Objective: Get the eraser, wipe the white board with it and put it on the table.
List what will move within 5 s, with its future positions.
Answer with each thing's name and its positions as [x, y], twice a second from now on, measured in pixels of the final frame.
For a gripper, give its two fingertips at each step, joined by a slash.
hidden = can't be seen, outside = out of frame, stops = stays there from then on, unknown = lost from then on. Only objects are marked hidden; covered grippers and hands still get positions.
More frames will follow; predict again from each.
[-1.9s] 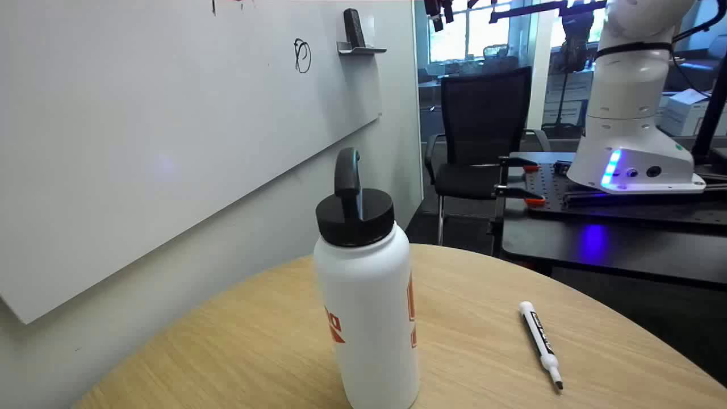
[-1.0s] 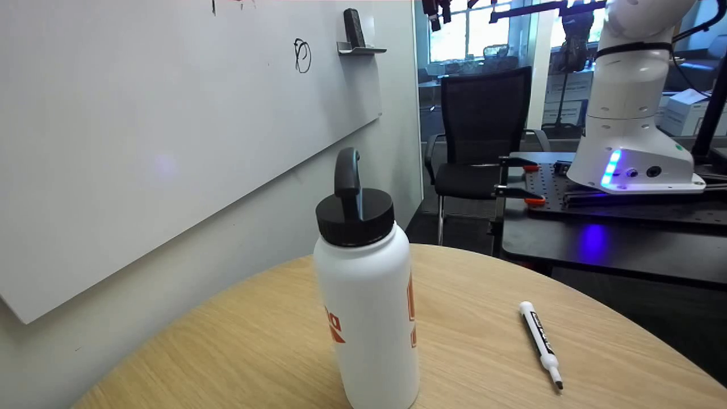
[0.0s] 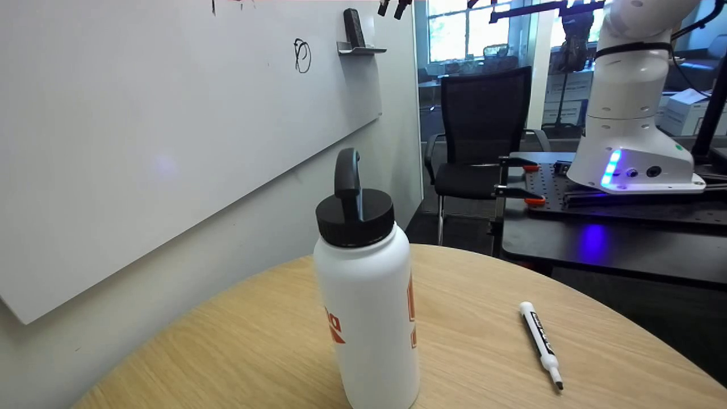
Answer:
gripper: [396, 17]/[381, 14] [386, 15]/[370, 10] [380, 19]/[363, 14] [380, 19]/[364, 14] [373, 8]/[357, 5] [378, 8]/[362, 7] [378, 15]/[362, 13] [374, 18]/[358, 16] [375, 21]/[359, 21] [373, 24]/[358, 24] [370, 27]/[356, 27]

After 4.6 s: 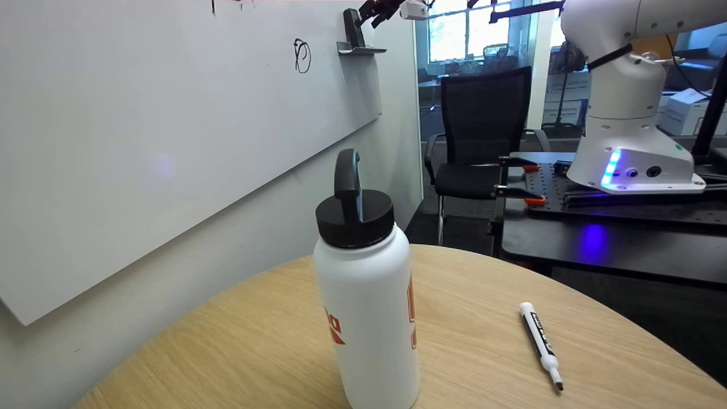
gripper: [373, 25]/[358, 25] [369, 27]/[355, 26] [365, 27]/[350, 26] [359, 29]/[351, 29] [357, 23]/[348, 23] [354, 8]/[347, 10] [357, 8]/[351, 11] [355, 7]/[350, 11] outside outside outside

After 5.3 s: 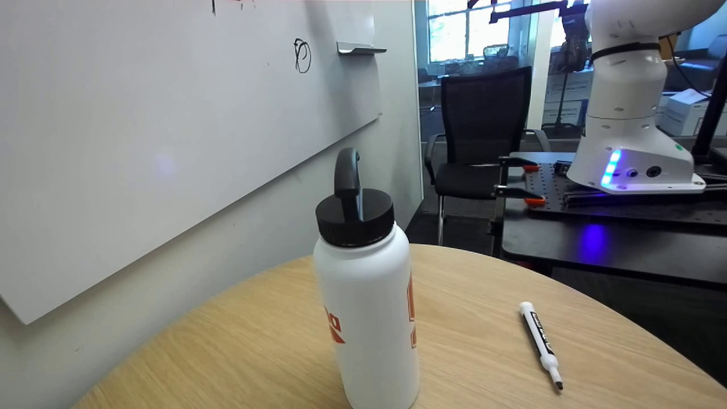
gripper: outside outside outside outside outside outside outside outside outside outside/[226, 2] outside/[226, 13]

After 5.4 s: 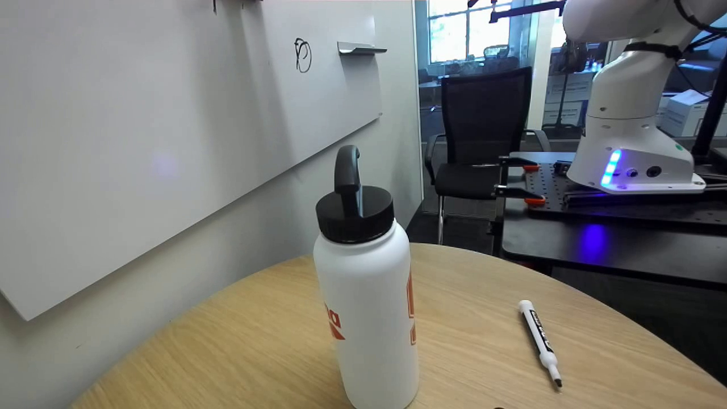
black whiteboard eraser: hidden hidden [237, 18] [240, 24] [257, 25] [284, 28] [304, 55] [337, 143] [352, 189] [350, 219] [340, 279]
gripper: outside outside outside [228, 26]/[237, 51] [252, 1]/[267, 24] [277, 29]/[300, 46] [285, 38]/[310, 53] [332, 153]/[359, 159] [336, 179]/[364, 183] [339, 208]/[368, 211] [327, 255]/[355, 261]

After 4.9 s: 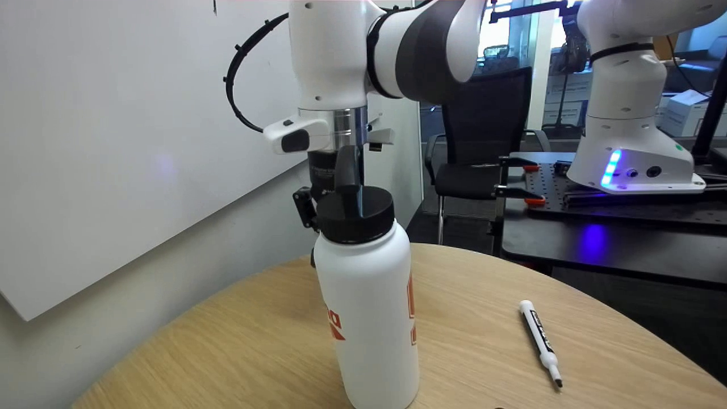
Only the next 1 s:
black whiteboard eraser: [342, 276] [332, 298] [329, 298]
gripper: [328, 250]/[357, 256] [316, 263]/[356, 273] [312, 223]/[361, 238]

